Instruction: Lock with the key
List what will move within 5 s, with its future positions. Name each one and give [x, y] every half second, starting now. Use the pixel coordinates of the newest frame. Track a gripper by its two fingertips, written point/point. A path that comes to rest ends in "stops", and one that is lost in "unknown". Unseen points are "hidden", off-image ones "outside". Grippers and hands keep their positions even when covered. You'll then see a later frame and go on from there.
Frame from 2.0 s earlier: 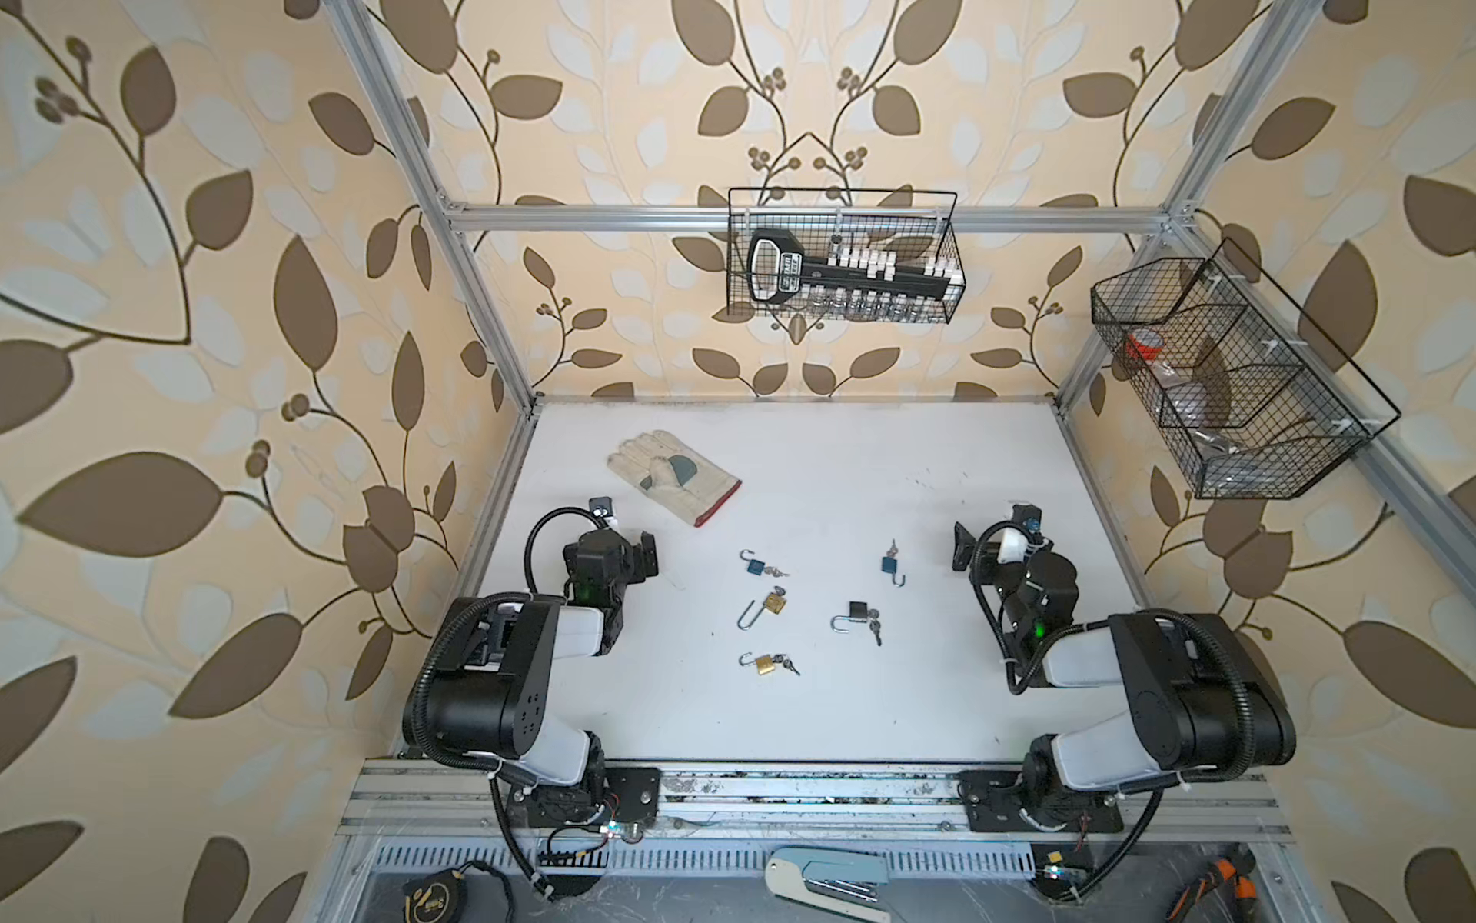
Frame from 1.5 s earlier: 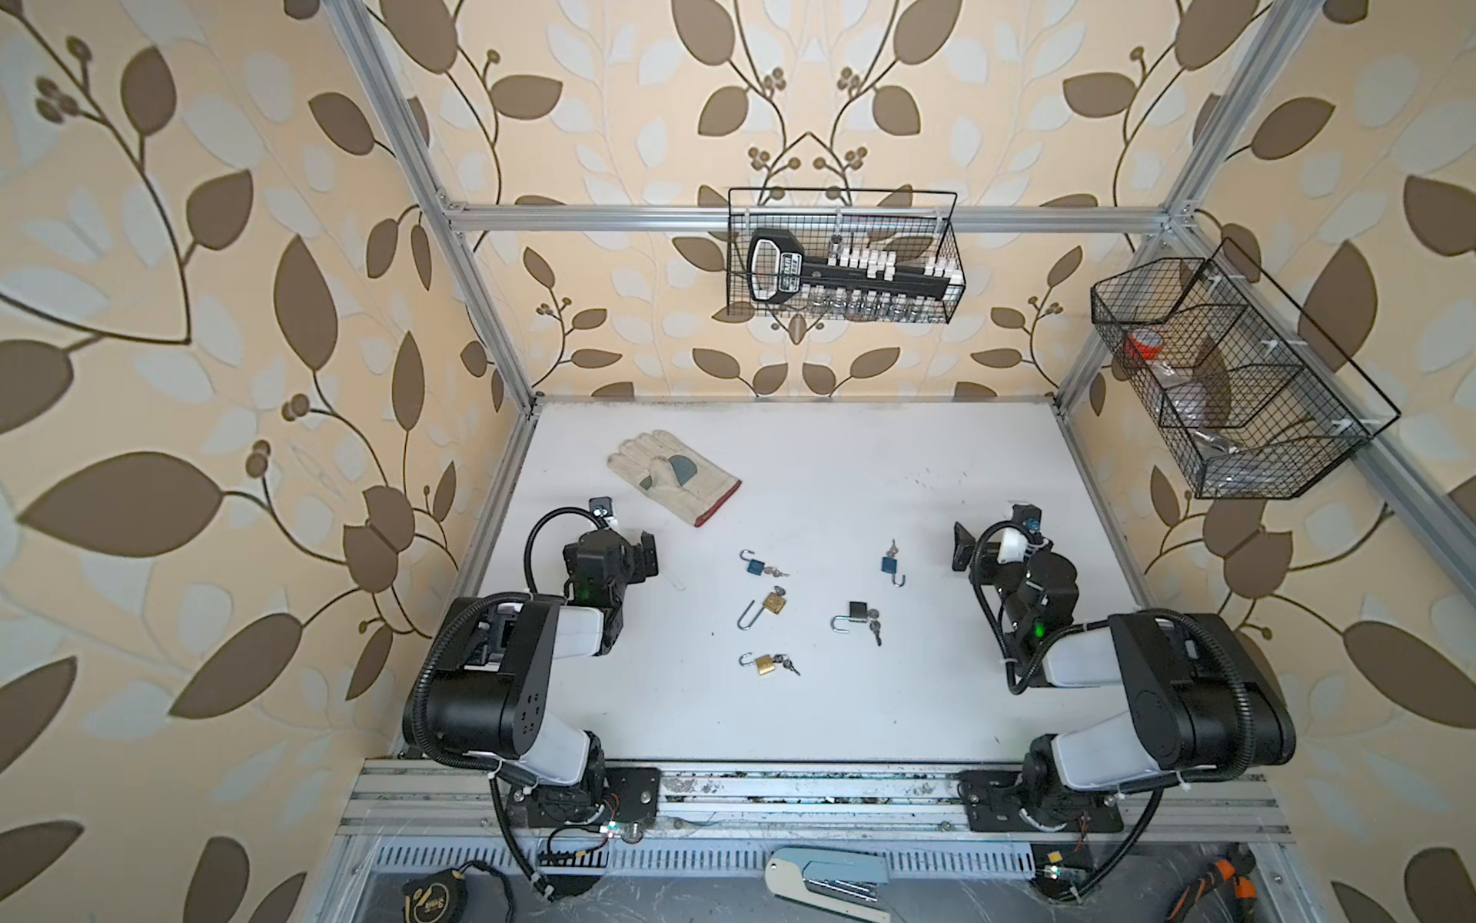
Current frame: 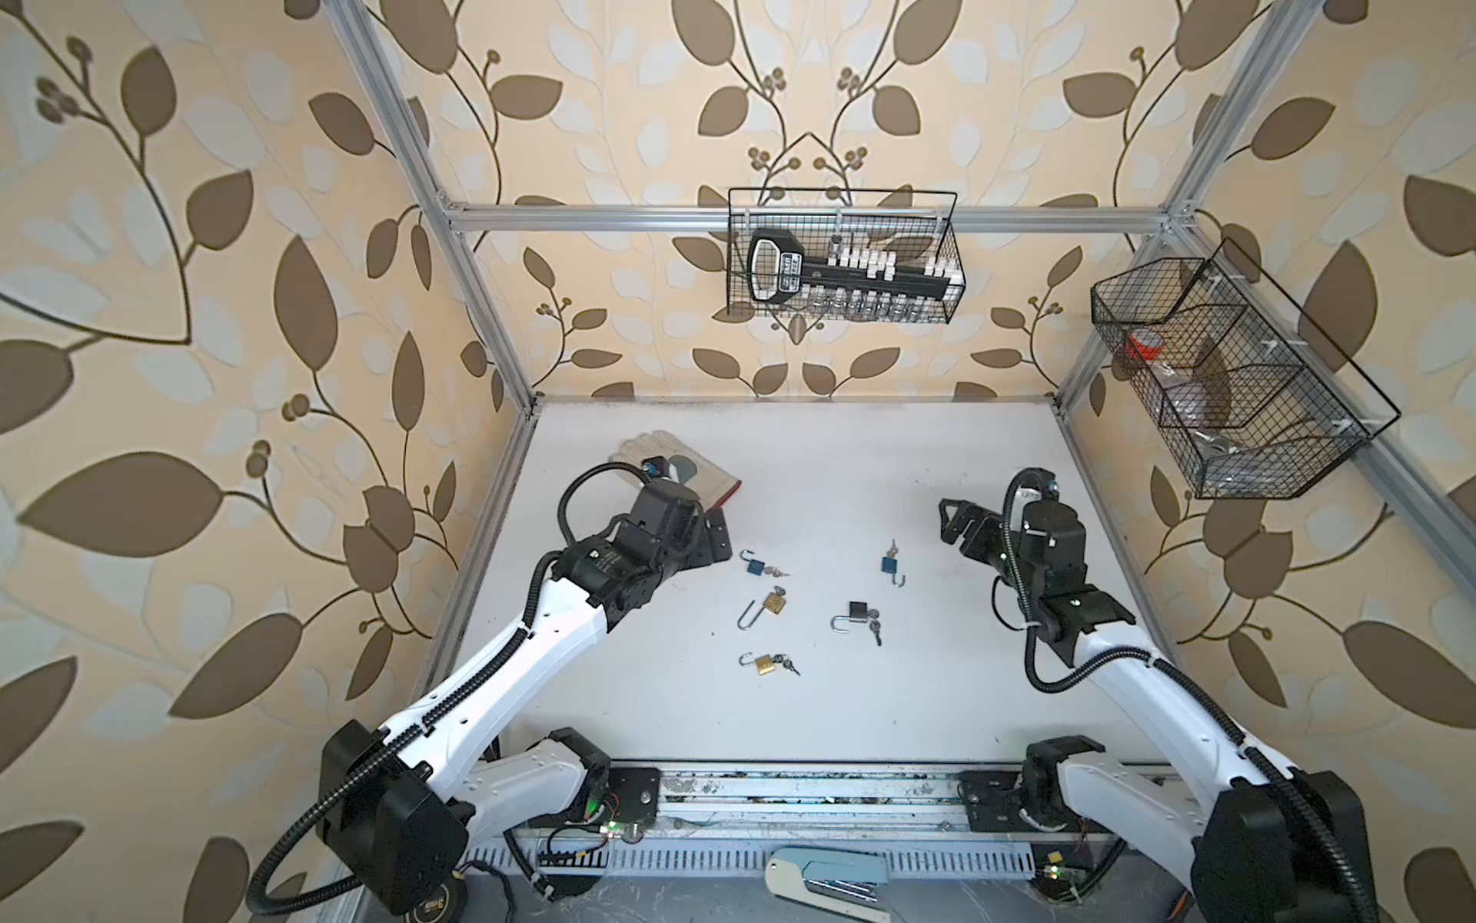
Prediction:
blue padlock: [893, 570] [893, 570] [893, 570] [893, 570] [893, 570] [893, 570] [897, 575] hidden hidden [847, 522] [835, 512]
small silver keys: [893, 547] hidden hidden hidden hidden hidden hidden hidden hidden [828, 516] [814, 512]
robot's left gripper: [664, 539]/[724, 527] [704, 592]/[763, 591] [712, 603]/[765, 598] [695, 596]/[742, 580] [696, 598]/[742, 580] [697, 599]/[743, 581] [696, 596]/[743, 578] [694, 561]/[743, 548] [705, 485]/[757, 489] [753, 479]/[777, 503] [750, 482]/[776, 498]
robot's right gripper: [942, 504]/[991, 522] [840, 574]/[884, 561] [862, 583]/[902, 573] [875, 552]/[910, 552] [874, 558]/[903, 560] [876, 559]/[899, 561] [882, 563]/[896, 564] [897, 537]/[909, 538] [885, 484]/[894, 479] [836, 527]/[836, 514] [851, 480]/[860, 475]

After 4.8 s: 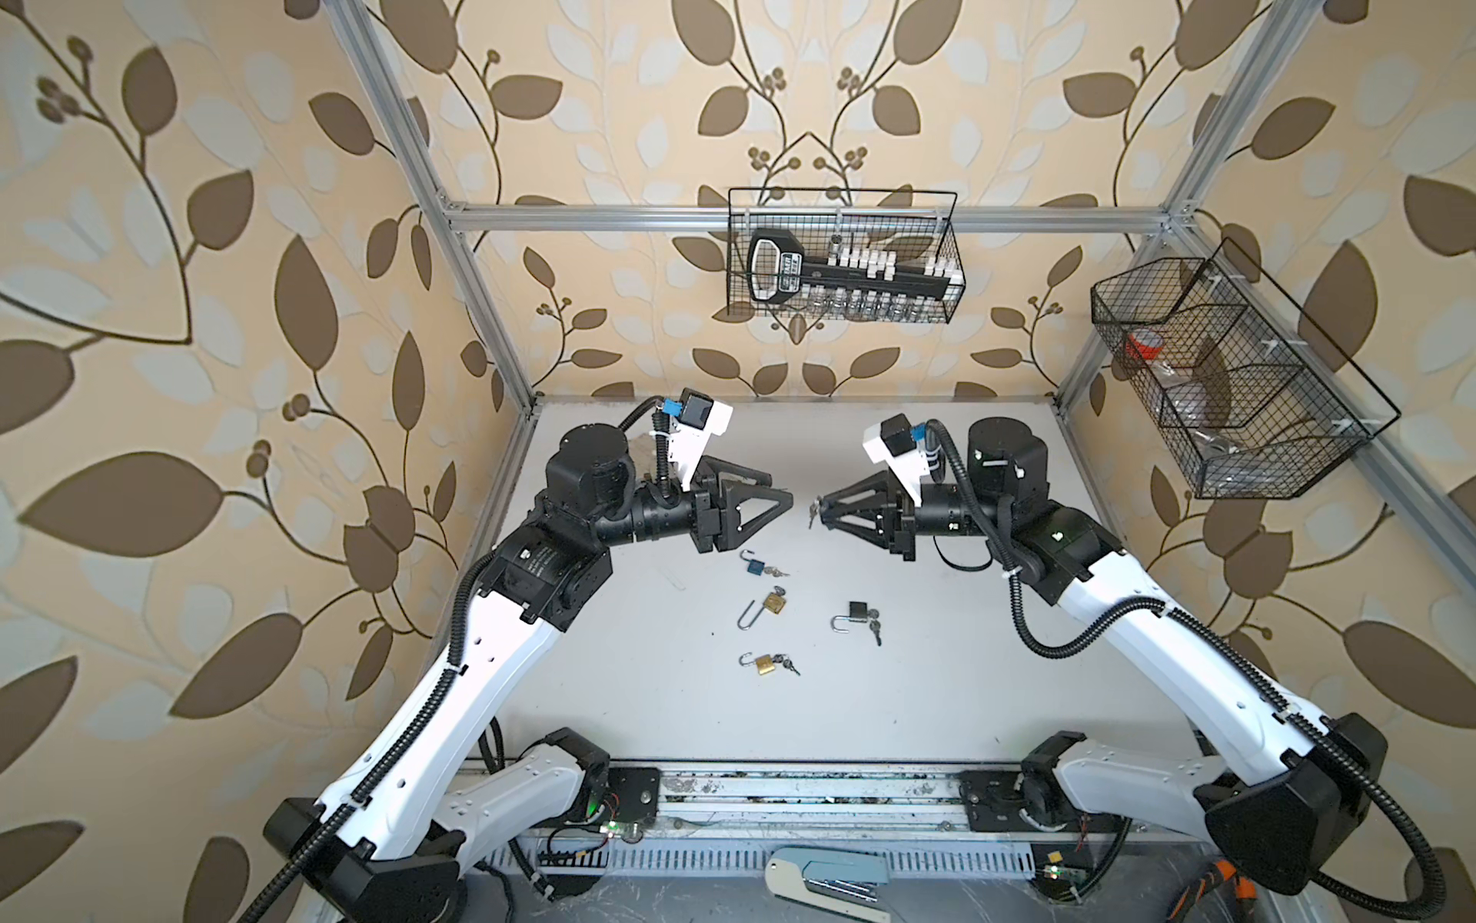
blue padlock: [835, 512] hidden hidden hidden hidden hidden hidden [925, 575] stops
small silver keys: [814, 512] hidden hidden [861, 579] [872, 575] [875, 574] [889, 573] [902, 572] stops
robot's left gripper: [771, 480]/[790, 499] [733, 522]/[764, 532] [710, 546]/[747, 552] [698, 554]/[737, 558] [702, 556]/[740, 559] [704, 557]/[743, 559] [707, 558]/[747, 560] [745, 577]/[791, 592] [744, 574]/[792, 591] [743, 573]/[792, 590] [734, 565]/[786, 582]
robot's right gripper: [824, 513]/[826, 502] [904, 521]/[916, 523] [884, 576]/[895, 573] [869, 575]/[878, 571] [883, 580]/[893, 576] [893, 589]/[915, 582] [918, 585]/[949, 582] [916, 579]/[950, 585] [908, 582]/[940, 591] [913, 578]/[946, 589] [892, 552]/[923, 561]

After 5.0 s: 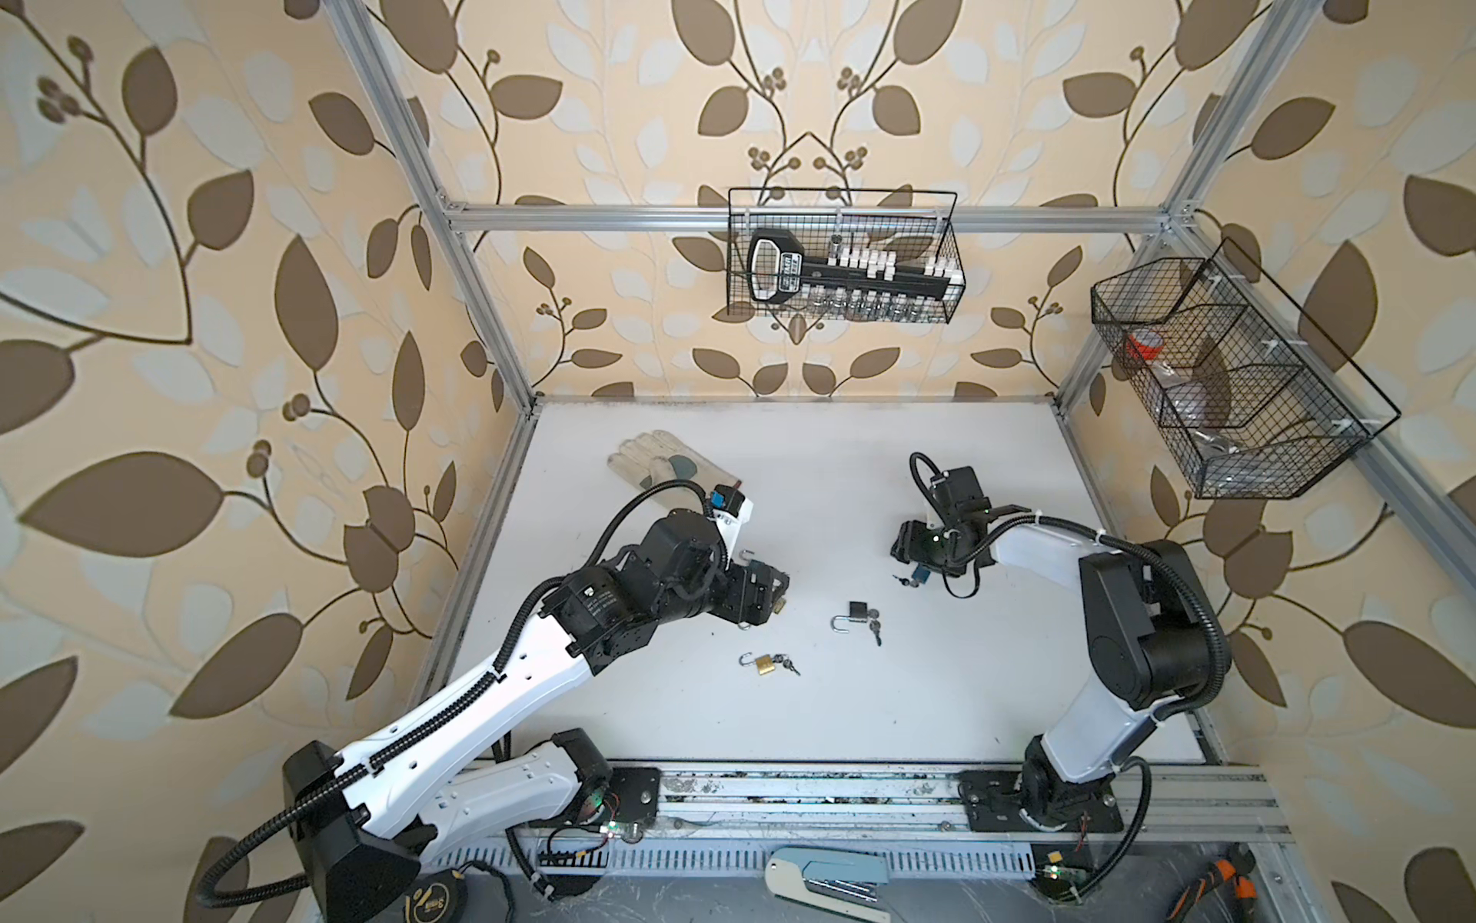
blue padlock: [925, 572] [920, 575] hidden hidden hidden [904, 547] [843, 576] [825, 580] [823, 579] [809, 559] [817, 537]
small silver keys: [904, 579] [904, 581] hidden hidden hidden hidden hidden hidden hidden [821, 570] [835, 551]
robot's left gripper: [734, 566]/[786, 583] [710, 564]/[762, 567] [711, 566]/[764, 569] [713, 566]/[766, 569] [708, 563]/[761, 566] [737, 560]/[777, 559] [793, 556]/[818, 559] [810, 568]/[822, 570] [815, 569]/[817, 569] [801, 552]/[803, 552] [803, 523]/[804, 523]
robot's right gripper: [894, 552]/[924, 562] [908, 566]/[941, 572] [917, 578]/[938, 581] [917, 574]/[934, 576] [918, 573]/[930, 574] [904, 552]/[915, 550] [836, 584]/[843, 575] [821, 587]/[827, 577] [821, 584]/[827, 574] [831, 577]/[853, 534] [829, 551]/[841, 512]

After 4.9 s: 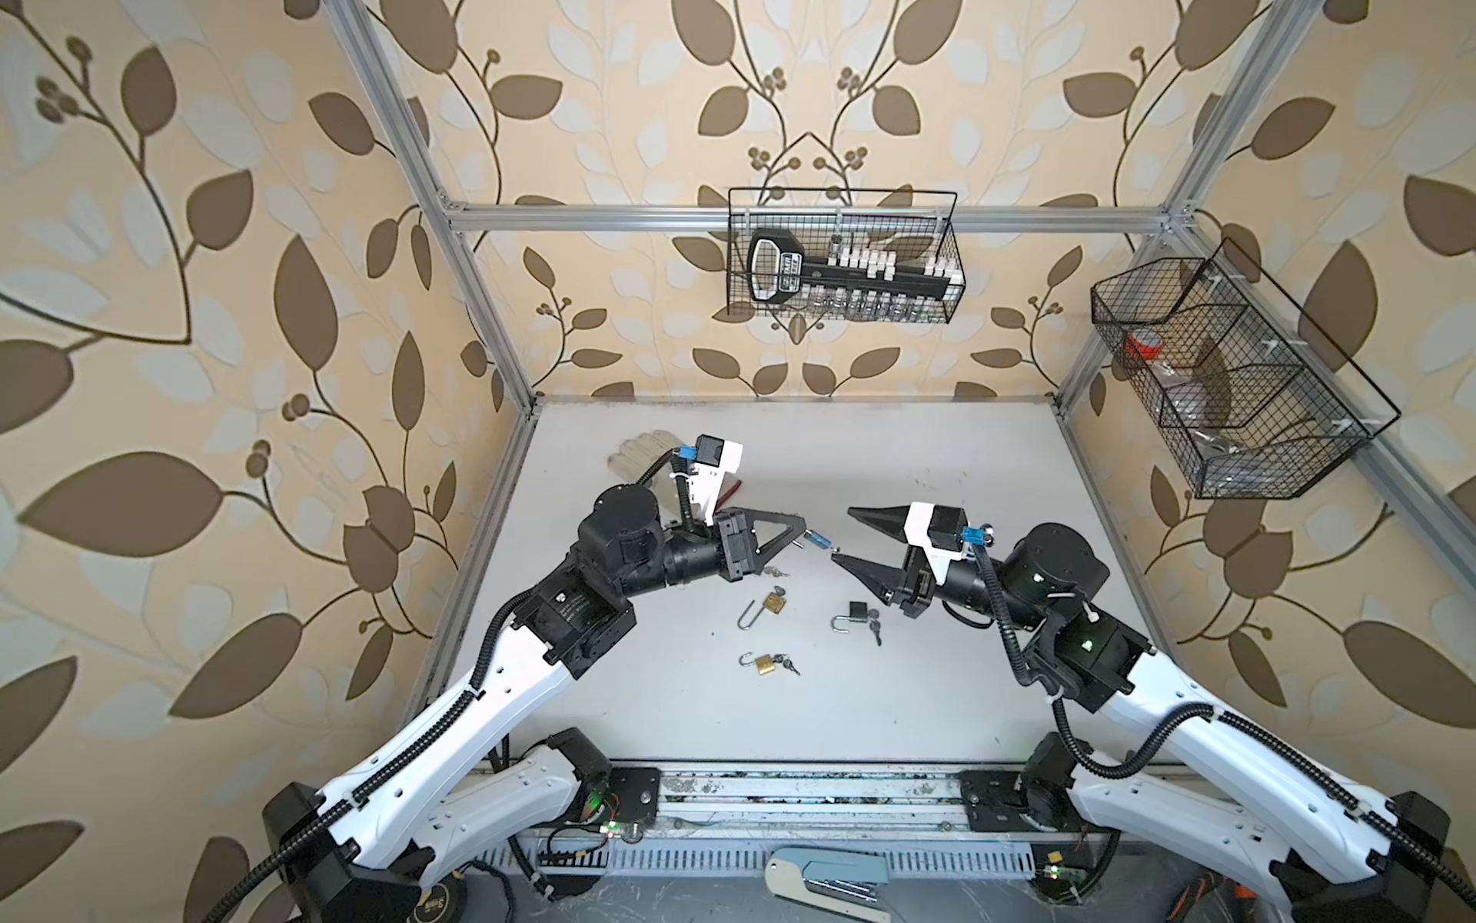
robot's right gripper: [833, 555]/[847, 514] [815, 550]/[822, 526] [813, 544]/[818, 530] [812, 547]/[816, 532] [814, 542]/[815, 535] [819, 542]/[820, 535] [820, 559]/[821, 552] [821, 558]/[822, 551] [818, 555]/[817, 549] stops

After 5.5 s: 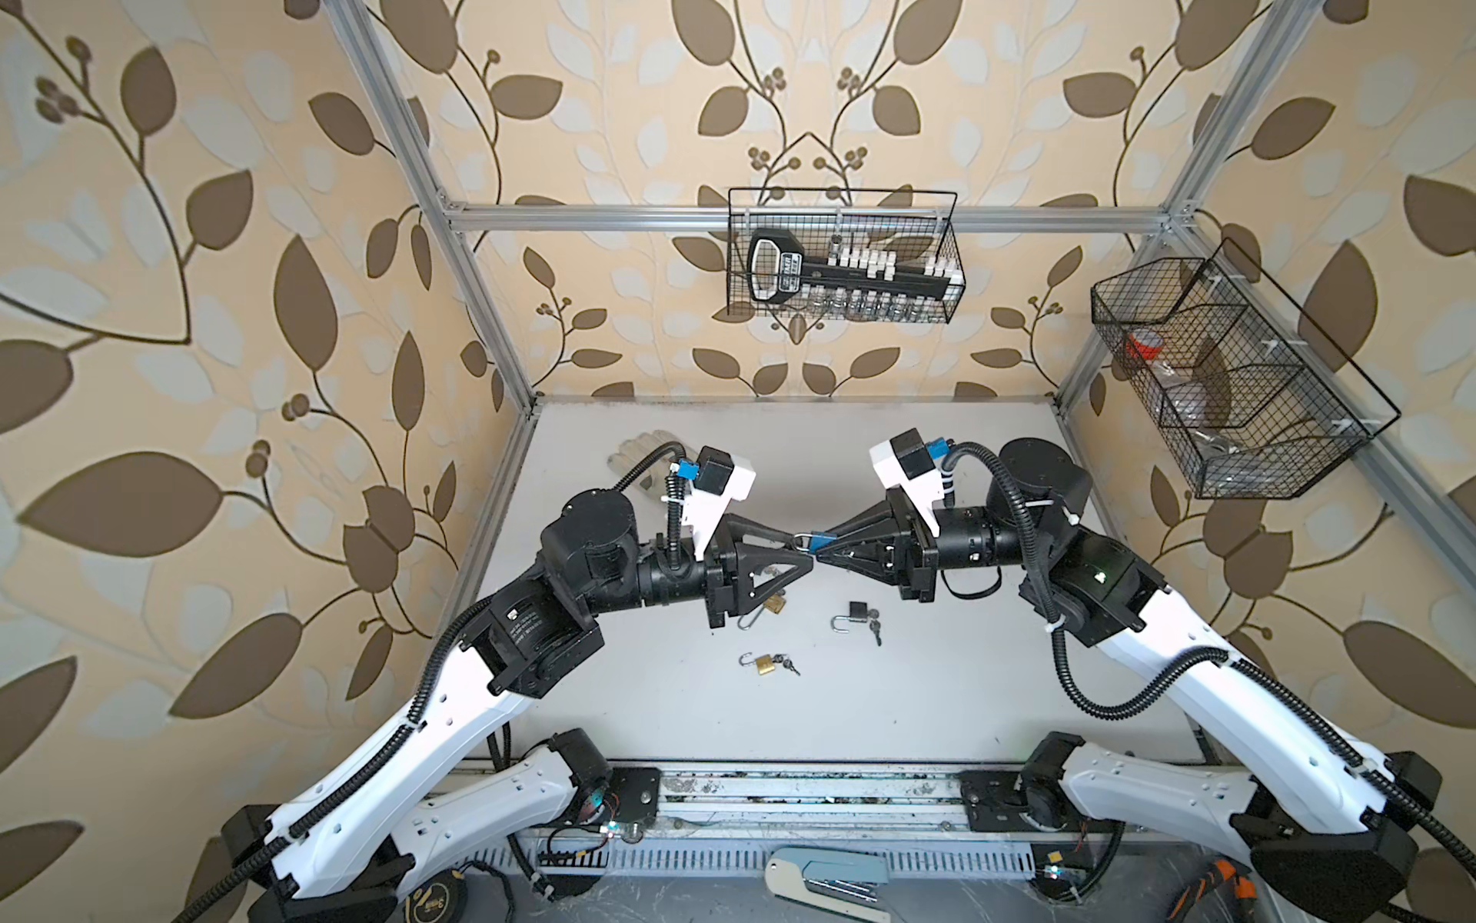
small silver keys: hidden hidden hidden hidden [846, 554] [845, 550] [840, 549] [862, 563] [890, 580] [918, 598] [915, 605]
robot's left gripper: [802, 545]/[811, 564] [795, 542]/[805, 562] [801, 544]/[810, 559] [801, 546]/[806, 555] [804, 552]/[805, 554] [803, 550]/[804, 552] [800, 547]/[801, 549] [792, 555]/[793, 557] [781, 547]/[783, 549] [797, 558]/[800, 560] [796, 546]/[798, 547]
robot's right gripper: [818, 551]/[817, 545] [820, 552]/[819, 546] [820, 557]/[819, 551] [820, 560]/[820, 554] [824, 573]/[821, 546] [833, 562]/[834, 544] [833, 552]/[833, 550] [855, 551]/[856, 550] [897, 545]/[899, 544] [918, 590]/[920, 591] [919, 602]/[940, 605]

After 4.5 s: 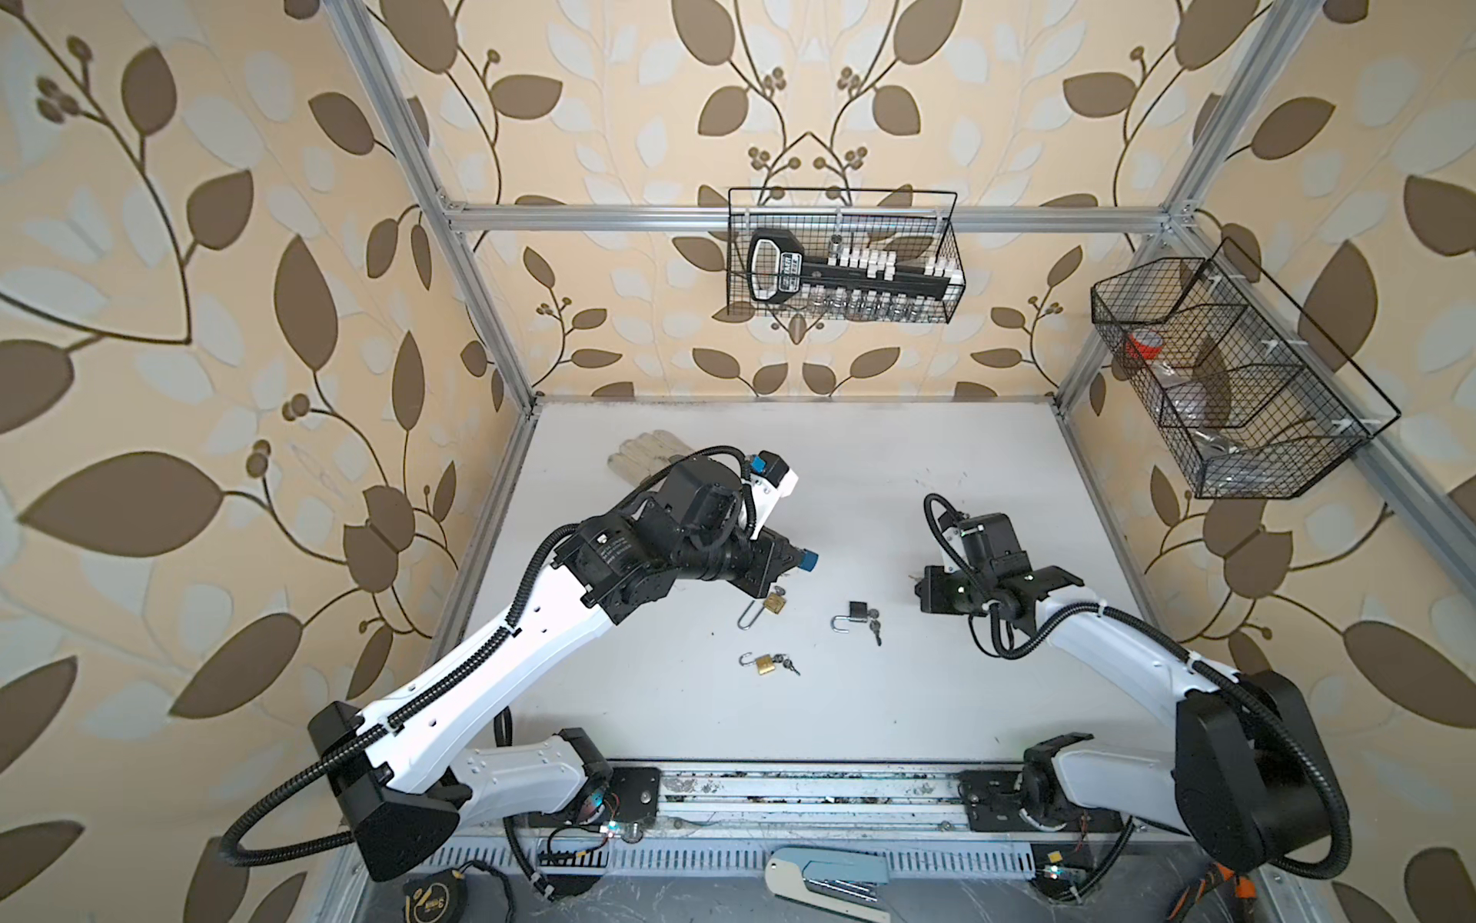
blue padlock: [803, 558] [800, 547] [808, 543] [824, 548] [826, 549] hidden hidden hidden hidden [897, 561] hidden
robot's left gripper: [797, 558]/[800, 560] [796, 546]/[798, 547] [808, 539]/[810, 540] [818, 546]/[820, 546] [820, 548]/[821, 548] [820, 548]/[821, 548] [738, 511]/[785, 525] [674, 580]/[731, 575] [673, 581]/[730, 574] [670, 579]/[725, 568] [627, 579]/[656, 538]
robot's right gripper: [918, 590]/[920, 591] [919, 602]/[940, 605] [871, 539]/[893, 518] [820, 573]/[838, 539] [818, 566]/[831, 541] [822, 559]/[831, 543] [874, 511]/[886, 502] [901, 548]/[912, 546] [894, 560]/[905, 558] [892, 557]/[914, 551] [771, 571]/[786, 552]

